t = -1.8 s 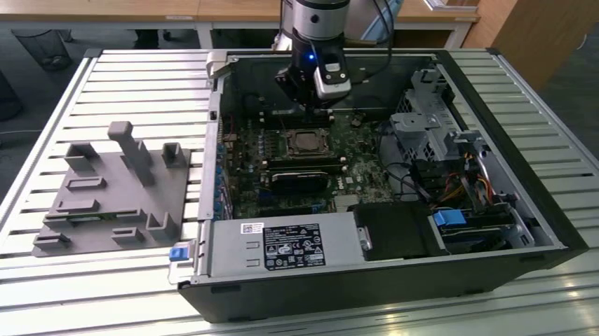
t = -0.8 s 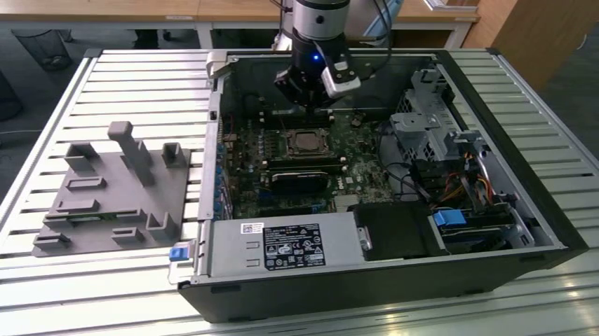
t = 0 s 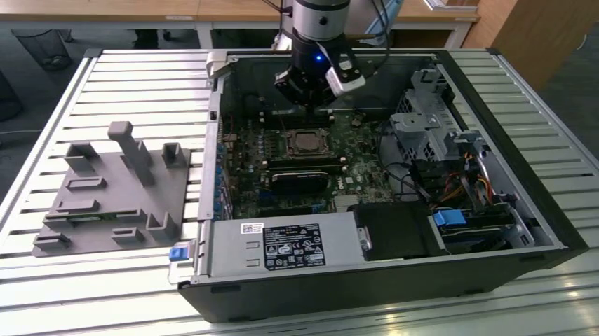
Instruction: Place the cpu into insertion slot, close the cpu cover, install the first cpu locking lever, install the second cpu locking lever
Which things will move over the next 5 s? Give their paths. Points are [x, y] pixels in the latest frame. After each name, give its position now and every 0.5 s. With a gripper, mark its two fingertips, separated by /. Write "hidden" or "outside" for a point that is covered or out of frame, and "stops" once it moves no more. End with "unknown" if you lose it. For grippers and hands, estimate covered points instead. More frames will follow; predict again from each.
gripper: [309, 124]/[307, 124] [308, 124]/[307, 124] [305, 124]/[304, 124] [298, 124]/[297, 124] [293, 125]/[292, 125] [287, 125]/[286, 125] [283, 125]/[282, 125] [280, 125]/[279, 125] [277, 125]/[276, 125] stops

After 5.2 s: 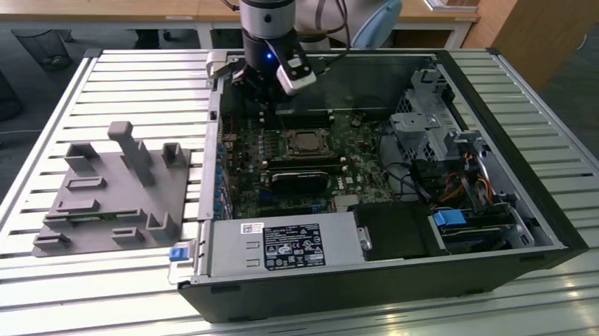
metal CPU locking lever: [282, 120] [282, 120] [282, 120] [282, 120] [282, 120] [286, 119] [294, 121] [301, 123] stops
gripper: [273, 122]/[272, 122] [272, 120]/[271, 120] [272, 118]/[270, 118] [273, 118]/[272, 118] [278, 118]/[277, 118] [284, 118]/[283, 118] [293, 118]/[292, 118] [296, 117]/[295, 117] stops

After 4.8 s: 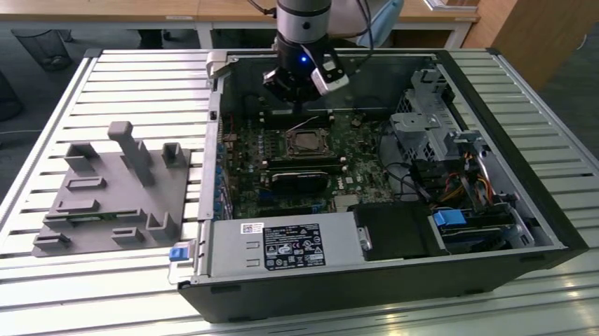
gripper: [298, 119]/[297, 119] [300, 120]/[299, 120] [302, 121]/[301, 121] [303, 122]/[302, 122] [304, 122]/[302, 122] [304, 123]/[303, 123] [306, 123]/[305, 123] [307, 123]/[306, 123] [309, 124]/[308, 124] stops

